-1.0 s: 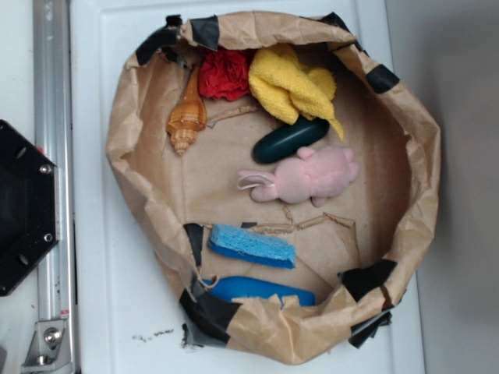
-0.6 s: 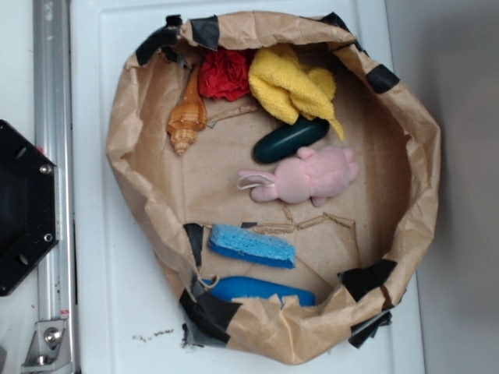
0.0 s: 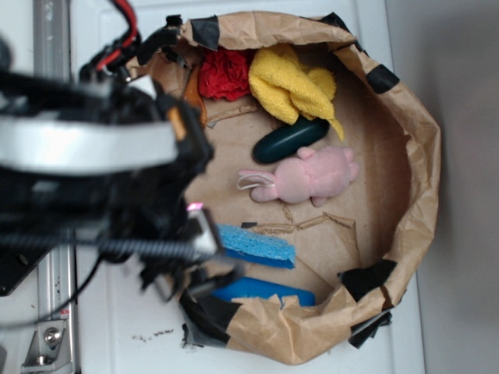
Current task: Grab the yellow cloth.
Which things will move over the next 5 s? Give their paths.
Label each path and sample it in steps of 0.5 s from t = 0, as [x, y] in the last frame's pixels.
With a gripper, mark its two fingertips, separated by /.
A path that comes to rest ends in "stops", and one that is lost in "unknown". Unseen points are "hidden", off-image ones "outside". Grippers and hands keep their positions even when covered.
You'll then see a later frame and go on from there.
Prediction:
yellow cloth: [292, 85] [292, 85] hidden hidden [298, 83] [301, 83] [308, 86] [315, 91] [317, 96] [307, 98] [287, 105]
dark green oval case: [290, 140] [290, 140] [290, 140] [289, 138] [288, 138] [289, 137] [289, 137] [264, 143] [224, 153] stops
black robot gripper: [187, 140]/[173, 209] [284, 81]/[260, 128] [313, 66]/[287, 111] [320, 60]/[288, 96] [318, 66]/[276, 87] [302, 79]/[260, 80] [306, 84]/[266, 83] [321, 90]/[281, 91] [326, 95]/[288, 93] [315, 99]/[289, 98] [296, 108]/[276, 106]

